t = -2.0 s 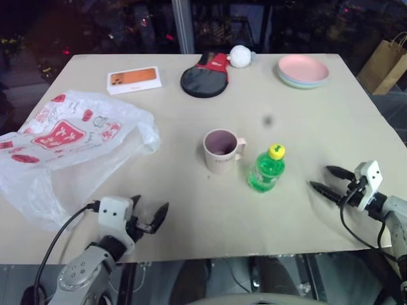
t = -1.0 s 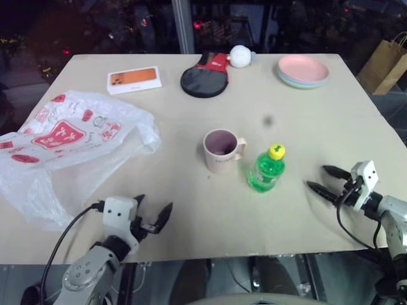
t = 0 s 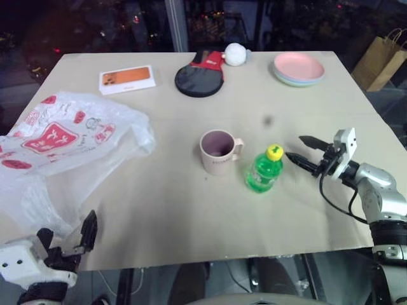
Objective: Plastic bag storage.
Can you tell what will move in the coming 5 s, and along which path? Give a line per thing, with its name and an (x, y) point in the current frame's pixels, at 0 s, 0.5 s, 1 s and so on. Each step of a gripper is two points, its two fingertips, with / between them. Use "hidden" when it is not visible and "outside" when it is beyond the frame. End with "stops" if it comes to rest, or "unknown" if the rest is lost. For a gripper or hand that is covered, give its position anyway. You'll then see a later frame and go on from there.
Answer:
white plastic bag with red print: (71, 151) (66, 152) (70, 146) (84, 142) (91, 149) (93, 151) (97, 161) (100, 171) (103, 175) stops
green bottle with yellow cap: (266, 170) (266, 170) (266, 170) (266, 170) (265, 159) (253, 121) (218, 144) (184, 166) (170, 174) (167, 174) (162, 174)
left gripper: (52, 219)/(93, 210) (81, 207)/(95, 204) (111, 178)/(118, 176) (167, 147)/(172, 146) (149, 162)/(153, 160) (163, 134)/(167, 132) (151, 104)/(155, 102) (138, 74)/(142, 71) (136, 65)/(139, 62) (129, 65)/(132, 63) (120, 67)/(123, 64)
right gripper: (285, 152)/(298, 137) (294, 173)/(300, 151) (296, 178)/(293, 145) (271, 176)/(276, 144) (254, 172)/(264, 150) (236, 135)/(250, 118) (200, 156)/(211, 138) (164, 178)/(171, 157) (150, 187)/(156, 165) (148, 187)/(153, 165) (144, 189)/(149, 166)

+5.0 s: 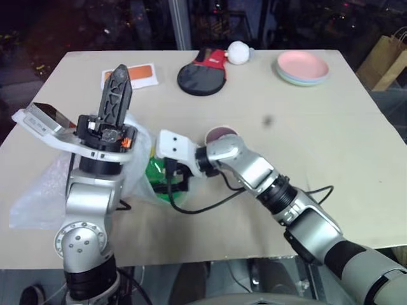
white plastic bag with red print: (104, 175) (106, 175) (105, 176) (107, 177) (112, 177) (117, 178) (116, 182) (118, 182) (117, 184) stops
pink mug: (222, 148) (222, 148) (222, 148) (222, 148) (222, 148) (222, 148) (219, 144) (209, 142) (201, 139) (193, 138) (186, 138)
left gripper: (120, 67)/(123, 64) (110, 68)/(114, 66) (112, 68)/(115, 66) (107, 72)/(110, 70) (101, 81)/(105, 79) (95, 90)/(99, 88) (92, 109)/(95, 107) (93, 111)/(97, 109) (95, 112)/(99, 110) (97, 115)/(100, 113) (98, 119)/(102, 117)
right gripper: (144, 189)/(149, 166) (137, 188)/(143, 164) (136, 192)/(141, 161) (147, 181)/(155, 144) (194, 157)/(205, 128) (240, 133)/(254, 111) (230, 139)/(247, 122) (224, 140)/(242, 126) (210, 140)/(225, 125) (194, 144)/(204, 128) (178, 148)/(184, 130)

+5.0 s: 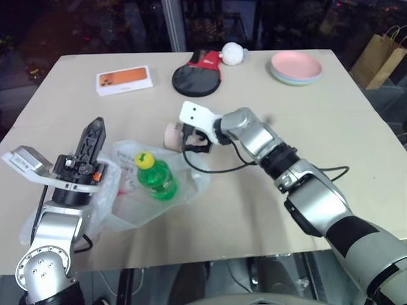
white plastic bag with red print: (117, 187) (119, 186) (121, 186) (118, 188) (118, 188) (116, 189) (115, 189) (115, 186) (120, 170) (118, 162) (121, 173)
pink mug: (186, 138) (204, 135) (226, 130) (258, 113) (256, 114) (252, 115) (244, 125) (228, 130) (174, 148) (149, 144) (160, 170)
green bottle with yellow cap: (160, 177) (160, 177) (160, 177) (160, 177) (160, 177) (157, 178) (156, 178) (154, 179) (153, 189) (147, 224) (144, 224)
left gripper: (98, 119)/(102, 117) (101, 117)/(104, 115) (104, 116)/(108, 114) (108, 114)/(112, 112) (114, 113)/(118, 112) (114, 113)/(118, 112) (115, 115)/(119, 113) (110, 108)/(114, 106) (76, 78)/(81, 76) (54, 64)/(60, 61) (60, 119)/(64, 117)
right gripper: (178, 148)/(184, 130) (207, 147)/(211, 130) (242, 146)/(245, 128) (272, 130)/(275, 107) (245, 99)/(258, 81) (251, 102)/(259, 98) (247, 122)/(255, 116) (235, 145)/(240, 137) (189, 172)/(194, 161) (169, 169)/(173, 158) (183, 193)/(188, 180)

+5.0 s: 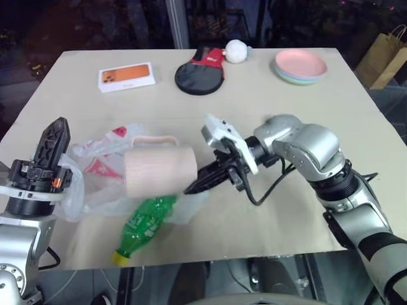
white plastic bag with red print: (121, 173) (122, 170) (126, 168) (133, 169) (132, 172) (129, 172) (124, 174) (124, 175) (111, 182) (104, 172) (97, 161)
pink mug: (160, 170) (146, 191) (139, 149) (148, 164) (149, 167) (151, 166) (149, 166) (148, 167) (150, 170) (141, 154) (132, 138)
green bottle with yellow cap: (144, 224) (144, 222) (138, 217) (143, 220) (142, 222) (144, 221) (142, 222) (142, 222) (146, 224) (138, 201) (131, 178)
left gripper: (60, 119)/(64, 117) (47, 100)/(52, 98) (70, 107)/(75, 105) (80, 103)/(85, 101) (74, 119)/(79, 117) (77, 138)/(82, 136) (92, 144)/(97, 143) (125, 191)/(130, 189) (145, 253)/(150, 254) (149, 207)/(154, 207) (154, 161)/(158, 161)
right gripper: (183, 193)/(188, 180) (169, 209)/(171, 196) (153, 172)/(158, 160) (150, 156)/(161, 136) (180, 177)/(185, 150) (174, 205)/(181, 178) (169, 208)/(181, 186) (191, 200)/(200, 180) (189, 198)/(199, 179) (183, 181)/(195, 163) (177, 165)/(191, 147)

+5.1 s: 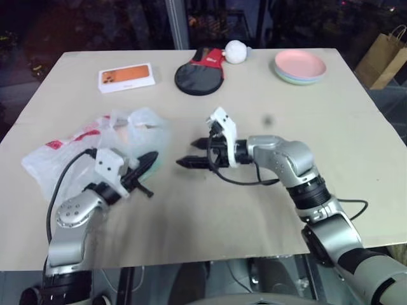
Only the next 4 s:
white plastic bag with red print: (95, 159) (94, 160) (95, 160) (97, 160) (98, 158) (100, 155) (104, 148) (145, 111) (188, 78)
pink mug: (130, 135) (128, 137) (127, 141) (125, 144) (124, 143) (124, 142) (121, 136) (152, 135) (183, 128)
green bottle with yellow cap: (129, 173) (125, 175) (121, 178) (118, 180) (118, 178) (117, 175) (117, 166) (171, 146) (226, 127)
left gripper: (155, 152)/(158, 152) (129, 140)/(133, 140) (96, 131)/(100, 130) (63, 121)/(67, 120) (72, 119)/(76, 118) (79, 117)/(83, 115) (89, 107)/(93, 106) (66, 48)/(70, 47) (75, 0)/(79, 0)
right gripper: (176, 161)/(190, 144) (163, 155)/(178, 135) (148, 158)/(161, 135) (132, 160)/(145, 135) (136, 148)/(146, 131) (139, 142)/(146, 133) (140, 125)/(143, 123) (215, 55)/(218, 55) (283, 0)/(286, 0)

